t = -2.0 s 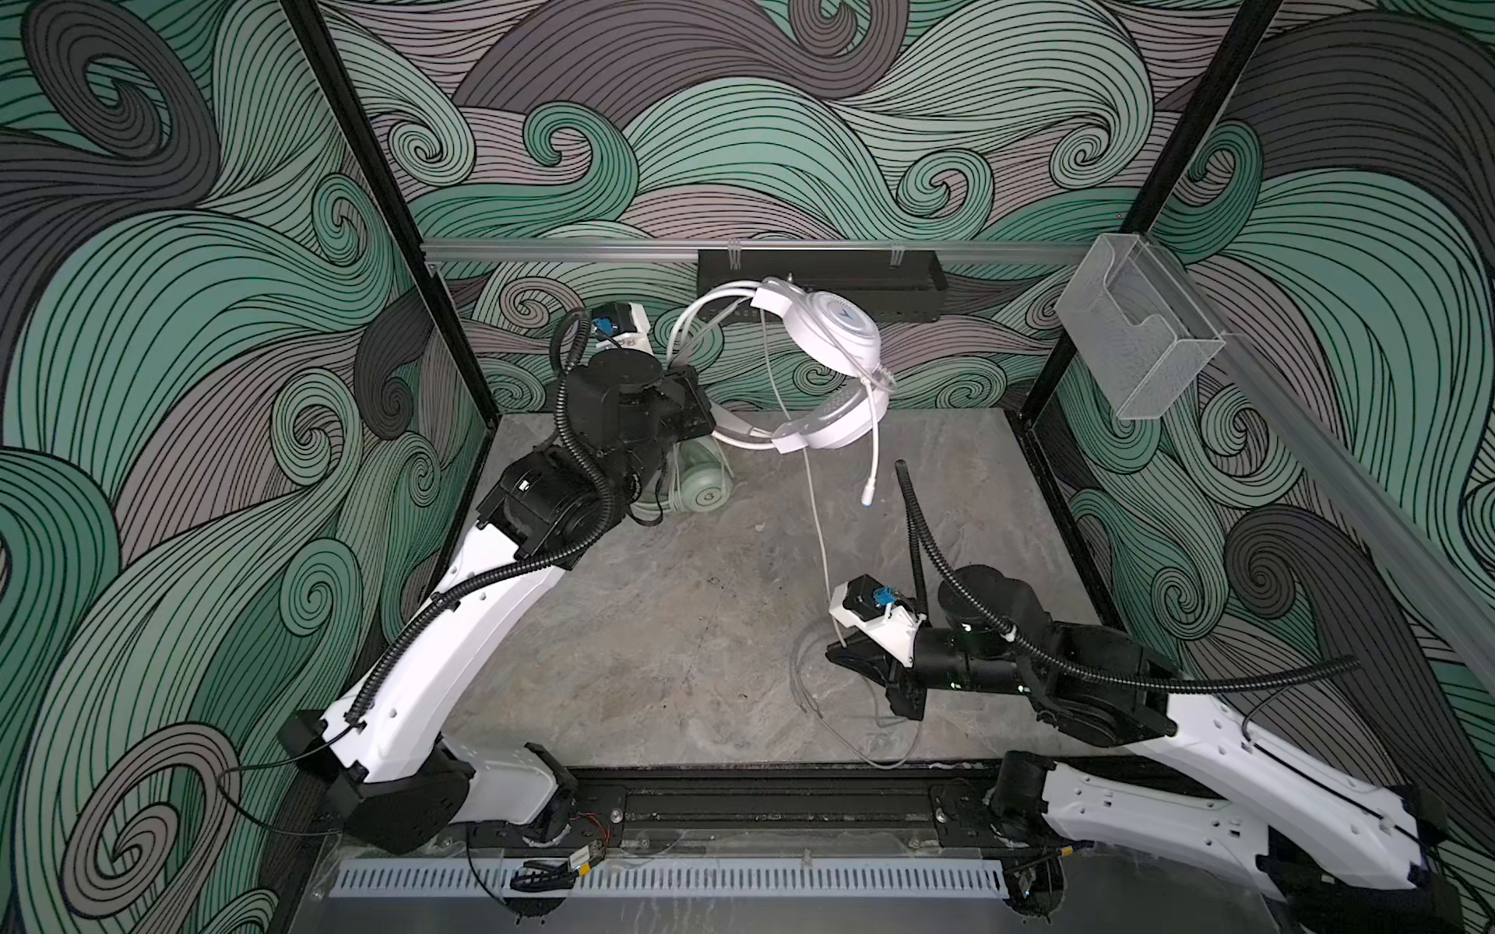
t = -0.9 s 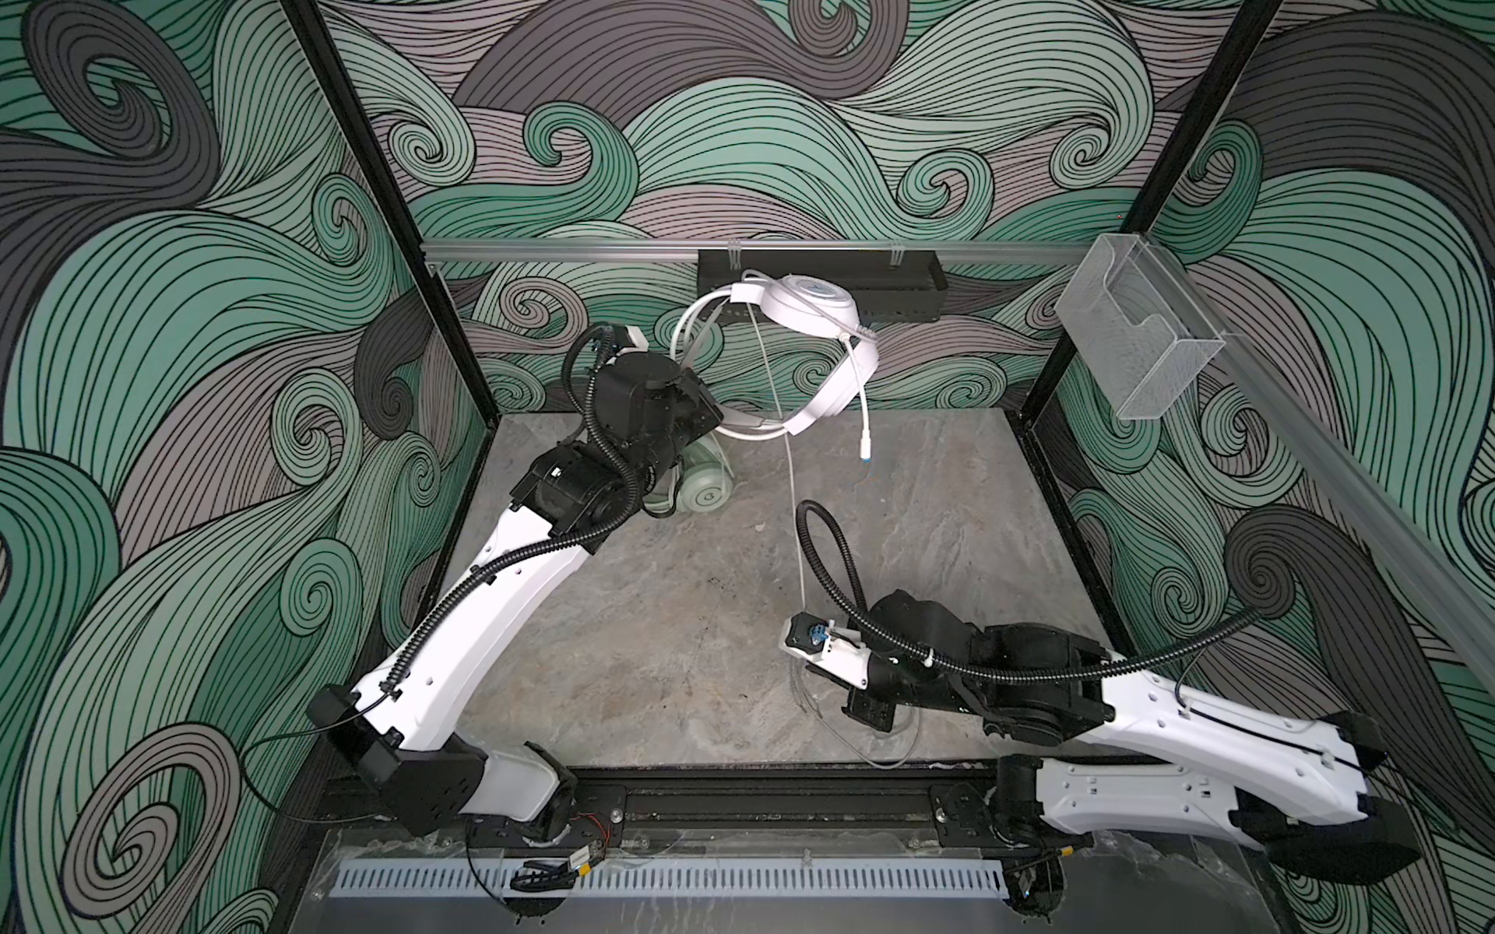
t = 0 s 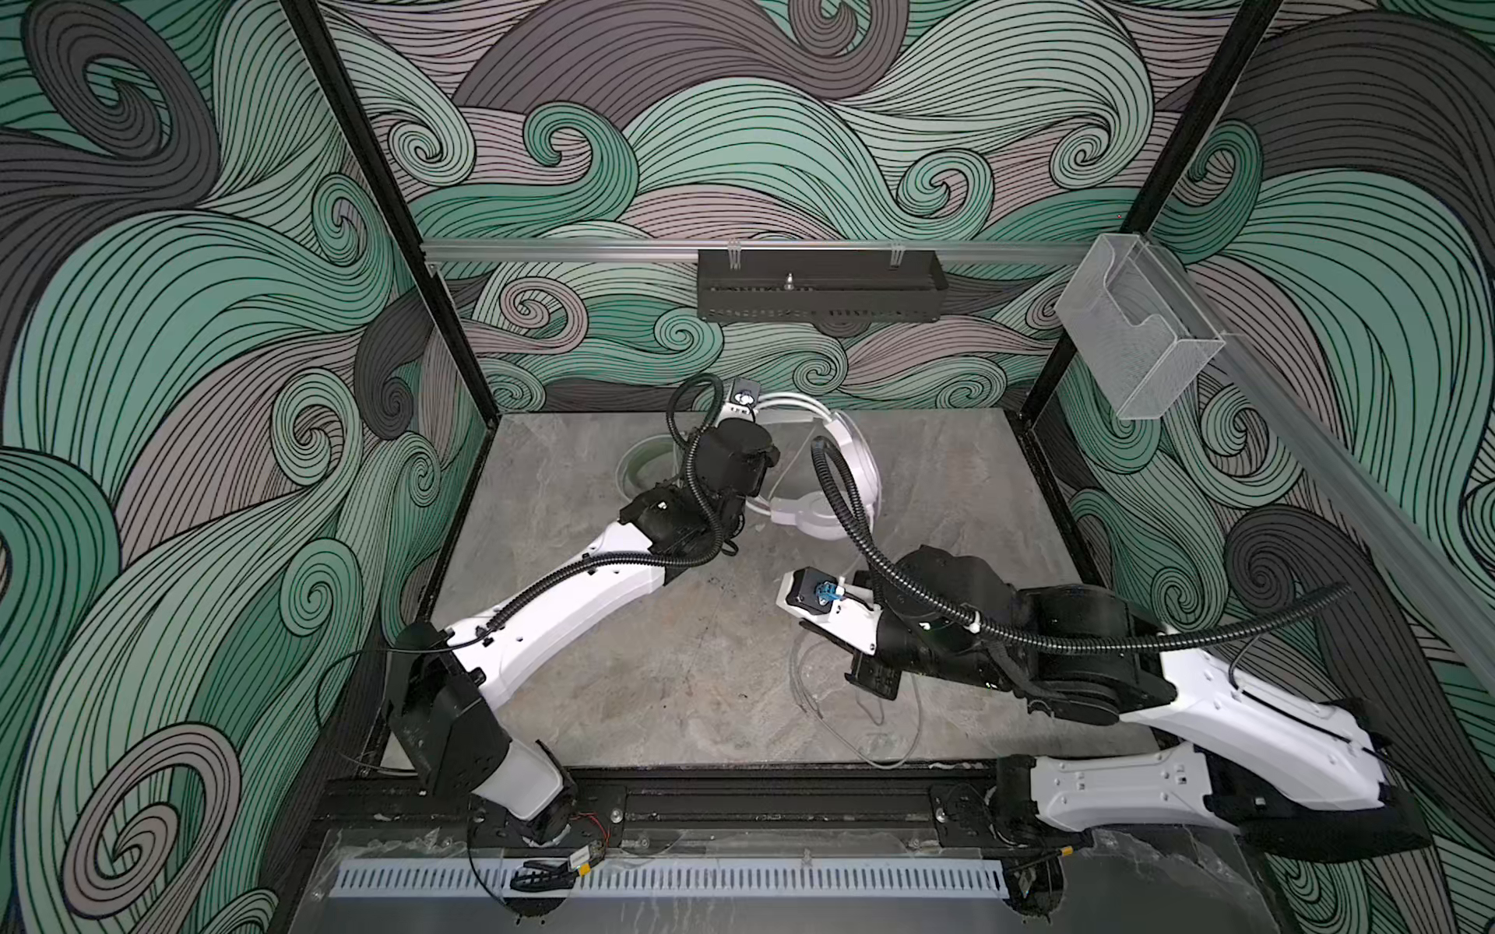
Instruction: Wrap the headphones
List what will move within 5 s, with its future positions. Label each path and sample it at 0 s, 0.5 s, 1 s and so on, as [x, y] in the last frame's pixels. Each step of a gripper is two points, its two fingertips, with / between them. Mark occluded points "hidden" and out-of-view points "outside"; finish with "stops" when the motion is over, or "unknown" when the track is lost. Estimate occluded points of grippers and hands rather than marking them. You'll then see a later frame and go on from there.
white wired headphones: [811, 469] [790, 502] [782, 566] [793, 576] [811, 571] [831, 546] [850, 472] [851, 390] [844, 322] [831, 310] [832, 349]
robot's left gripper: [725, 428]/[728, 428] [727, 434]/[729, 436] [726, 479]/[728, 482] [721, 488]/[724, 490] [735, 491]/[738, 493] [750, 451]/[752, 453] [752, 386]/[755, 387] [742, 342]/[745, 342] [733, 304]/[736, 303] [706, 306]/[709, 305] [728, 339]/[731, 338]
robot's right gripper: [804, 623]/[805, 621] [842, 576]/[843, 574] [863, 537]/[863, 534] [877, 513]/[878, 511] [872, 494]/[874, 490] [854, 479]/[867, 462] [824, 494]/[834, 480] [817, 500]/[820, 497] [810, 506]/[811, 505] [808, 534]/[809, 533] [790, 550]/[791, 548]

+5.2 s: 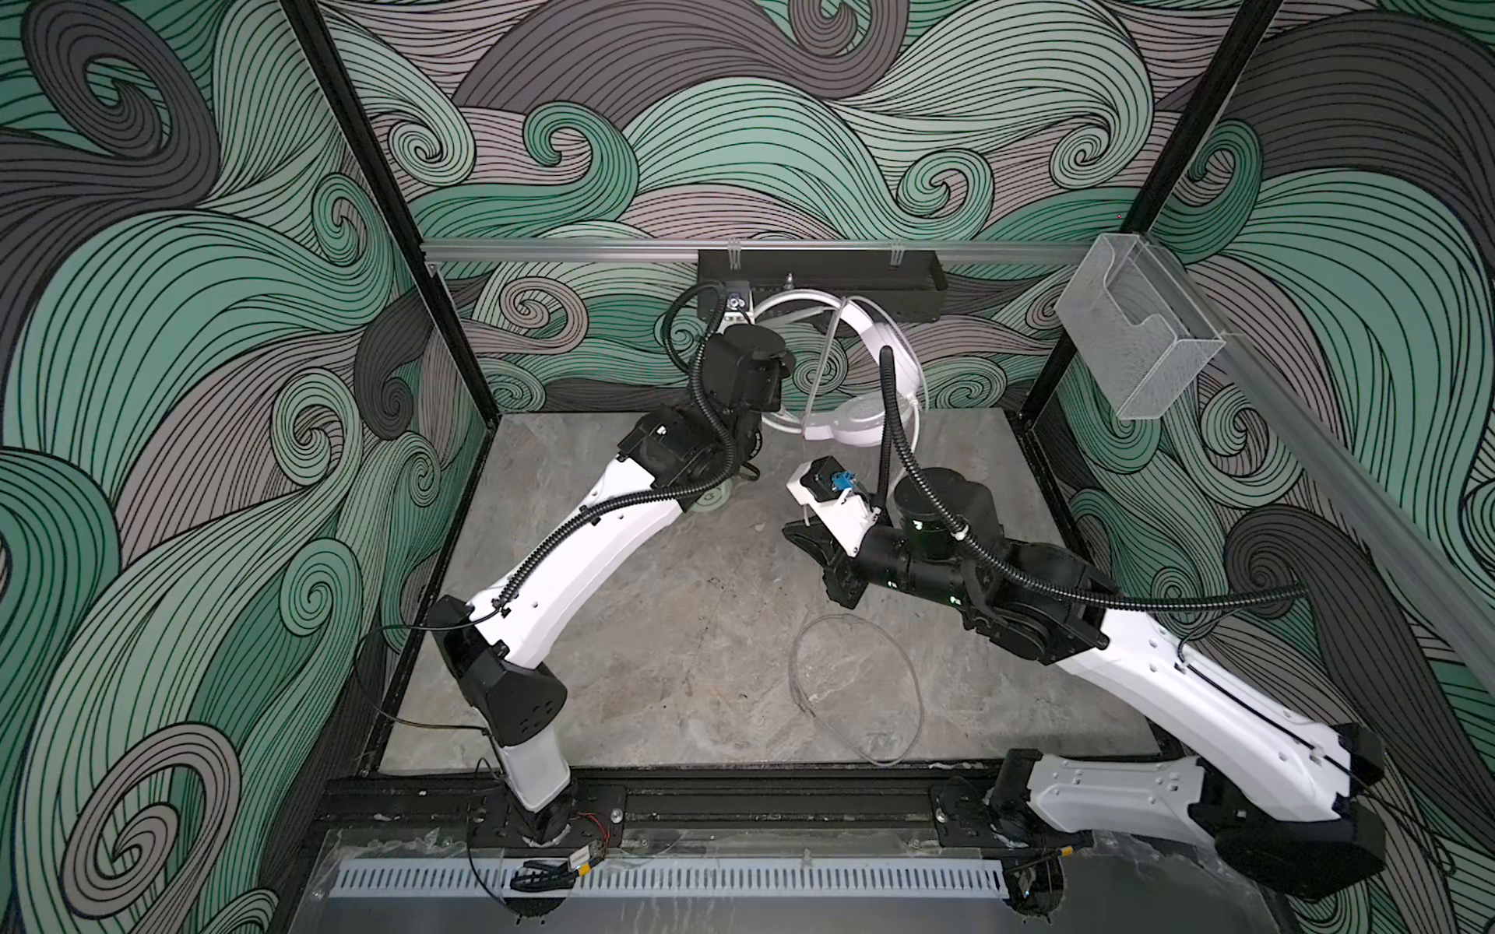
white wired headphones: [836, 369] [819, 456] [812, 488] [802, 525] [792, 560] [792, 577] [792, 588] [825, 551] [845, 534] [865, 517] [879, 461]
robot's left gripper: [735, 348]/[737, 348] [729, 402]/[731, 404] [740, 407]/[742, 409] [737, 437]/[739, 439] [738, 465]/[740, 468] [737, 481]/[738, 484] [738, 488]/[740, 491] [745, 440]/[748, 442] [761, 409]/[763, 411] [774, 419]/[777, 420] [780, 382]/[783, 384]
robot's right gripper: [785, 534]/[786, 532] [806, 549]/[807, 548] [835, 512]/[836, 509] [846, 504]/[847, 502] [871, 538]/[872, 532] [872, 524]/[873, 521] [870, 517]/[877, 504] [848, 516]/[858, 504] [872, 487]/[873, 486] [879, 436]/[881, 435] [857, 452]/[865, 447]

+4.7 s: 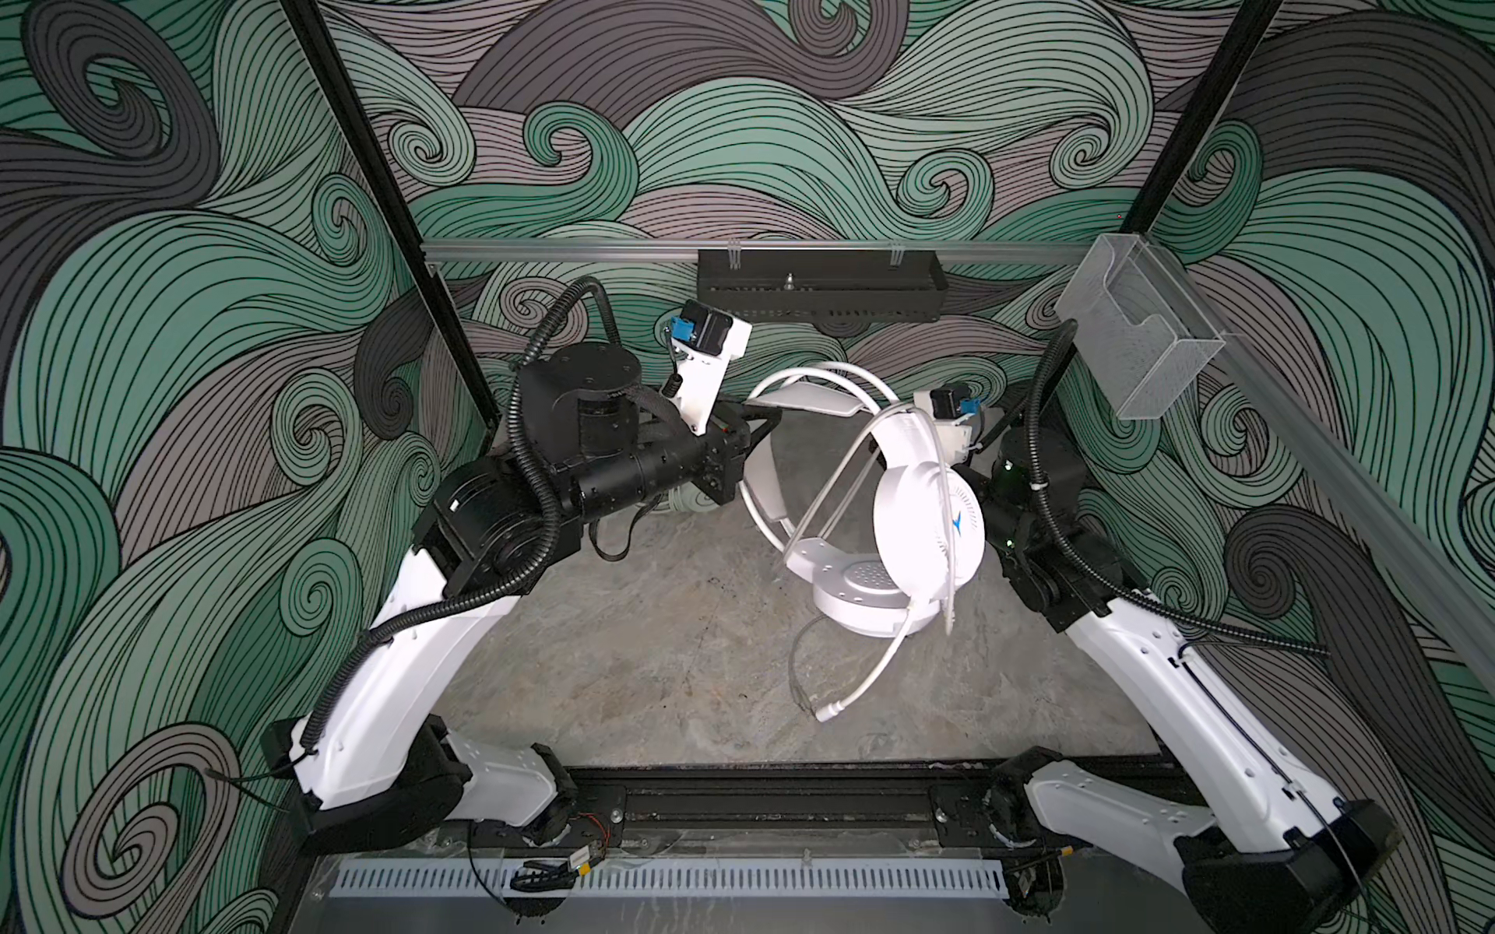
white wired headphones: [874, 504] [882, 433] [876, 363] [835, 303] [799, 263] [803, 271] [813, 368] [806, 490] [783, 544] [810, 531] [837, 519]
robot's left gripper: [777, 414]/[780, 416] [768, 342]/[771, 343] [760, 306]/[763, 307] [712, 296]/[715, 295] [674, 286]/[677, 284] [697, 290]/[700, 288] [713, 345]/[716, 345] [737, 438]/[738, 439] [719, 474]/[721, 477] [722, 479]/[725, 481] [744, 440]/[747, 442]
robot's right gripper: [873, 444]/[875, 443] [850, 453]/[860, 446] [839, 497]/[844, 492] [845, 527]/[845, 526] [833, 551]/[834, 550] [814, 576]/[814, 575] [815, 564]/[816, 563] [844, 534]/[845, 532] [861, 507]/[863, 506] [870, 497]/[871, 495] [856, 475]/[868, 463]

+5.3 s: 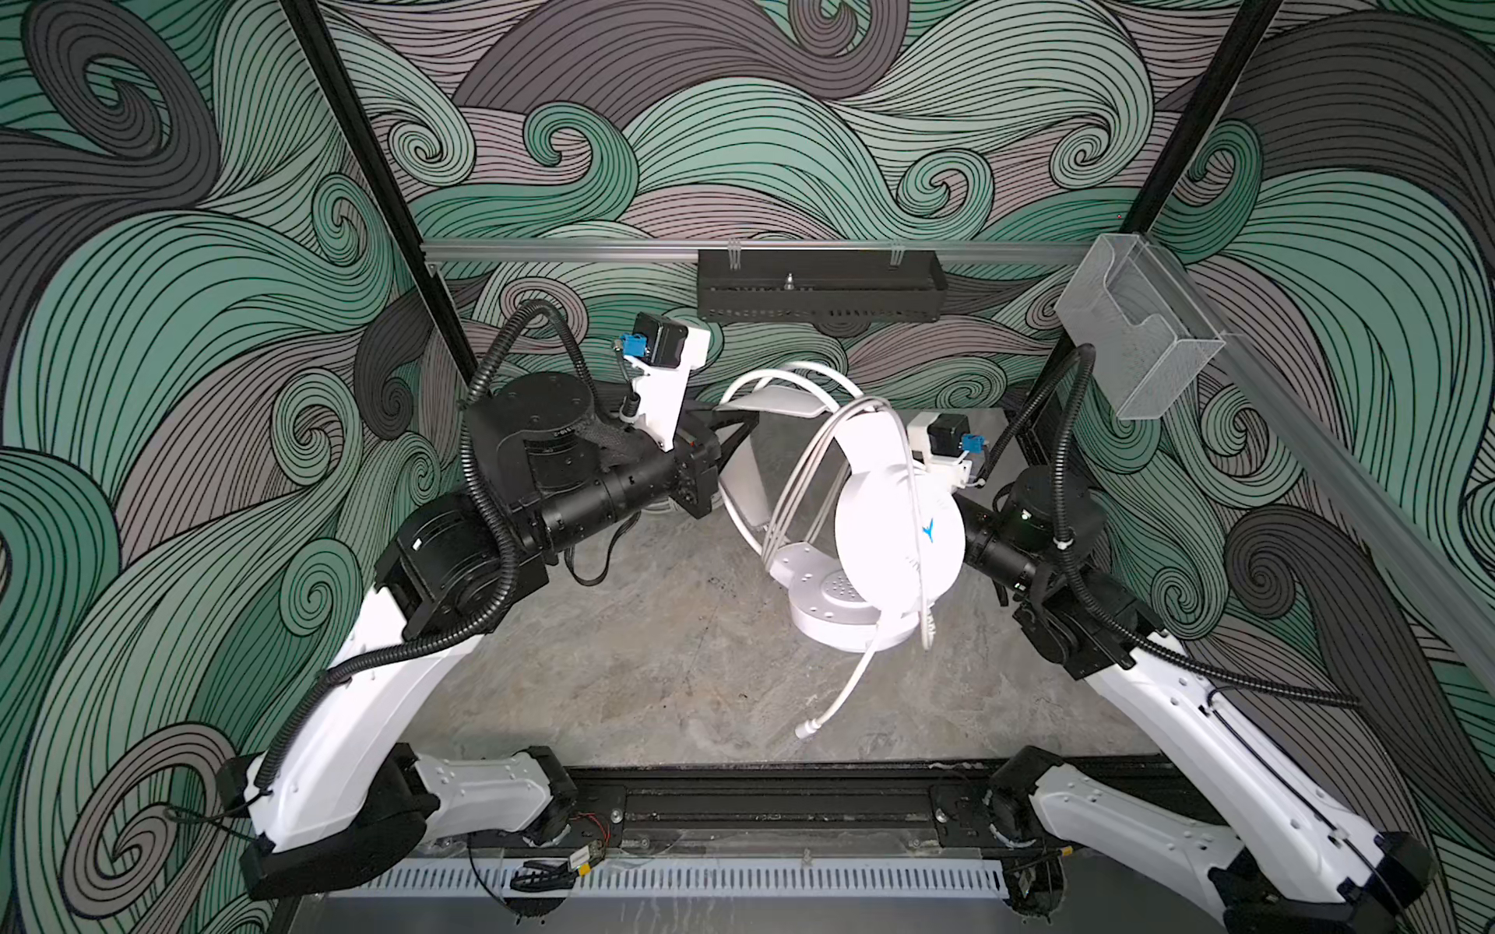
white wired headphones: [853, 511] [864, 476] [870, 454] [873, 439] [874, 426] [870, 409] [842, 366] [808, 308] [792, 341] [780, 411] [774, 500]
robot's left gripper: [753, 414]/[756, 416] [762, 384]/[765, 385] [765, 373]/[768, 374] [764, 360]/[767, 361] [760, 351]/[763, 351] [756, 345]/[759, 345] [719, 342]/[722, 342] [681, 311]/[684, 309] [673, 325]/[676, 324] [690, 379]/[692, 379] [685, 440]/[687, 441]
robot's right gripper: [847, 472]/[857, 462] [828, 495]/[843, 480] [821, 510]/[837, 494] [817, 535]/[832, 521] [816, 562]/[827, 553] [817, 569]/[825, 564] [818, 576]/[819, 575] [806, 599]/[807, 598] [791, 616]/[792, 615] [809, 586]/[809, 584] [837, 501]/[838, 499]

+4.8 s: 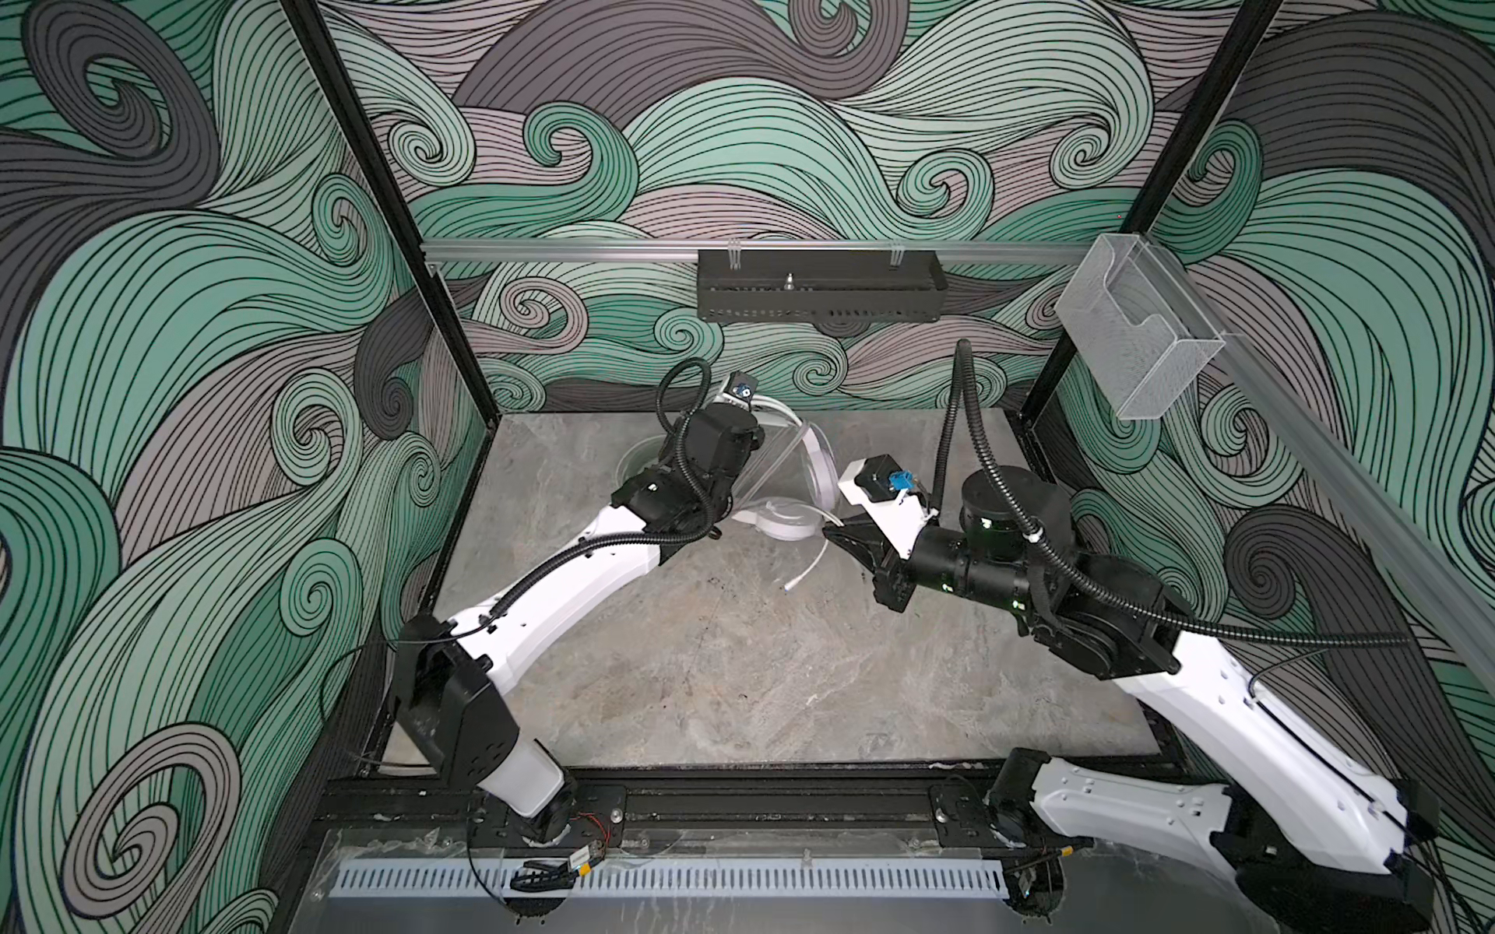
white wired headphones: [778, 472] [769, 542] [769, 583] [782, 587] [790, 567] [783, 561] [786, 545] [796, 526] [801, 518] [803, 514] [804, 498]
robot's left gripper: [700, 422]/[702, 423] [684, 478]/[686, 479] [695, 524]/[697, 525] [704, 527]/[707, 528] [714, 510]/[716, 512] [698, 515]/[701, 516] [698, 507]/[701, 508] [706, 488]/[708, 489] [711, 484]/[714, 484] stops
robot's right gripper: [826, 530]/[827, 528] [850, 482]/[851, 481] [834, 507]/[835, 506] [816, 522]/[819, 518] [820, 537]/[828, 528] [847, 545]/[860, 536] [866, 559]/[891, 536] [826, 584]/[849, 562] [804, 620]/[826, 602] [771, 603]/[792, 593] [771, 610]/[778, 606]

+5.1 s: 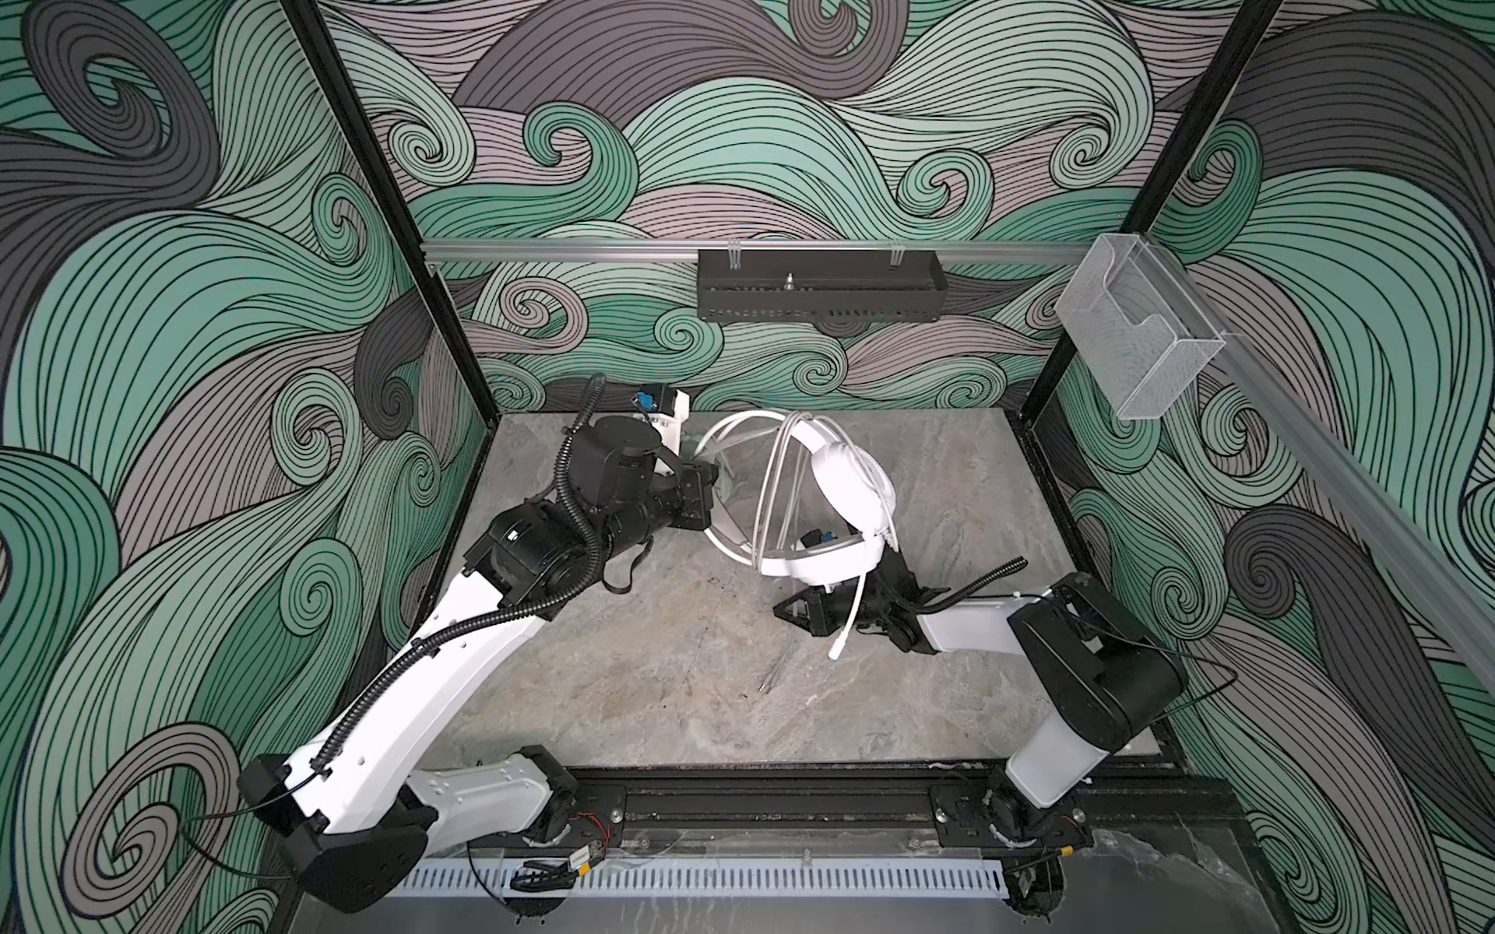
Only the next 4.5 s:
white wired headphones: [804, 495] [778, 434] [787, 417] [803, 455] [803, 497] [800, 540] [797, 559] stops
robot's left gripper: [713, 471]/[715, 471] [688, 446]/[691, 445] [693, 423]/[696, 422] [705, 437]/[708, 437] [712, 475]/[715, 475] [721, 499]/[723, 500] [729, 513]/[731, 514] stops
robot's right gripper: [774, 612]/[777, 610] [792, 612]/[793, 611] [794, 637]/[795, 636] [792, 610]/[793, 608] [809, 551]/[809, 550] [824, 515]/[825, 513] [814, 521]/[815, 519] [819, 506]/[819, 504] [824, 493]/[824, 491] [805, 471]/[805, 470]

